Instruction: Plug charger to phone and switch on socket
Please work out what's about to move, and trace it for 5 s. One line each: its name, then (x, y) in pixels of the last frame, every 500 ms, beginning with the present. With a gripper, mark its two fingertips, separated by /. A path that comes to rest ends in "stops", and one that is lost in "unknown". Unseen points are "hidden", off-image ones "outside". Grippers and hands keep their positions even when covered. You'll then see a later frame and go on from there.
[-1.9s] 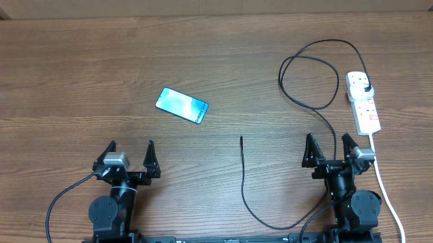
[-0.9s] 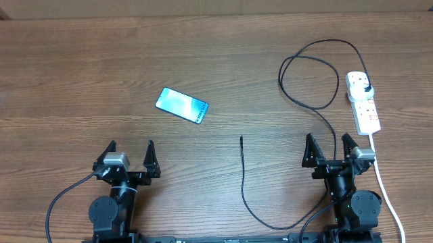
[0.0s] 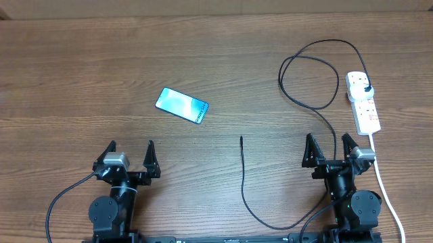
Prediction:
robot's left gripper: (116, 143)/(151, 142) (116, 143)/(151, 142) (116, 143)/(151, 142) (116, 143)/(151, 142) (116, 142)/(151, 142) (113, 143)/(149, 142) (111, 127)/(148, 126) (104, 100)/(142, 97) (111, 101)/(148, 98) (119, 107)/(155, 95) (151, 95)/(181, 74)

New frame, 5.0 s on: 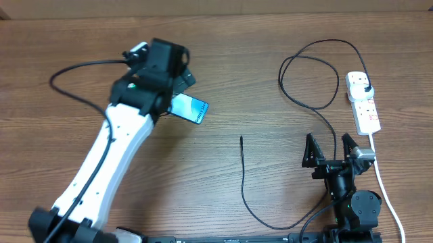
robot's left gripper: (151, 95)/(181, 74) (178, 113)/(202, 91) (184, 119)/(205, 96) (175, 116)/(190, 89) (175, 118)/(190, 91) (173, 111)/(188, 85) (176, 120)/(191, 95) (177, 117)/(192, 92) (176, 116)/(191, 91) (177, 113)/(190, 88) (176, 117)/(189, 93)

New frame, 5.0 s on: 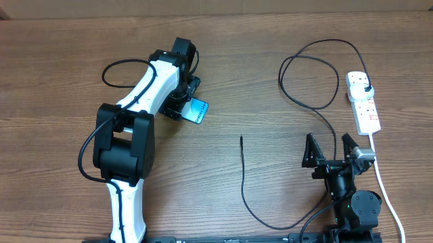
robot's left gripper: (176, 117)/(189, 93) (176, 118)/(189, 93) (176, 117)/(189, 92) (176, 118)/(189, 93) (177, 118)/(189, 92) (179, 119)/(191, 93) (179, 119)/(191, 93) (180, 119)/(190, 93) (179, 125)/(190, 100) (177, 128)/(188, 103) (176, 127)/(187, 103)

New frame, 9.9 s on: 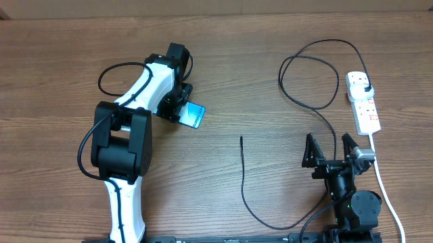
blue-screen smartphone: (179, 110) (179, 110) (179, 110) (179, 110) (179, 110) (181, 109) (181, 97) (196, 92) (211, 87) (224, 83) (231, 79)
robot's left gripper: (173, 121)/(182, 102) (174, 121)/(182, 102) (174, 121)/(181, 102) (174, 121)/(181, 102) (175, 120)/(182, 102) (176, 117)/(186, 100) (176, 105)/(188, 88) (188, 97)/(200, 78) (209, 98)/(220, 77) (221, 93)/(230, 70) (230, 89)/(237, 63)

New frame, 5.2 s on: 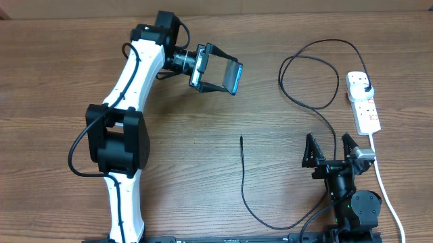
blue-screen smartphone: (232, 77) (226, 73) (223, 72) (223, 71) (223, 71) (223, 71) (223, 72) (222, 74) (204, 84) (197, 95) (207, 101)
robot's left gripper: (229, 86)/(235, 60) (221, 81)/(226, 54) (221, 81)/(226, 54) (221, 80)/(226, 53) (222, 79)/(226, 52) (222, 79)/(226, 52) (222, 79)/(226, 53) (218, 83)/(225, 57) (200, 94)/(211, 72) (189, 103)/(204, 85) (197, 106)/(213, 89)

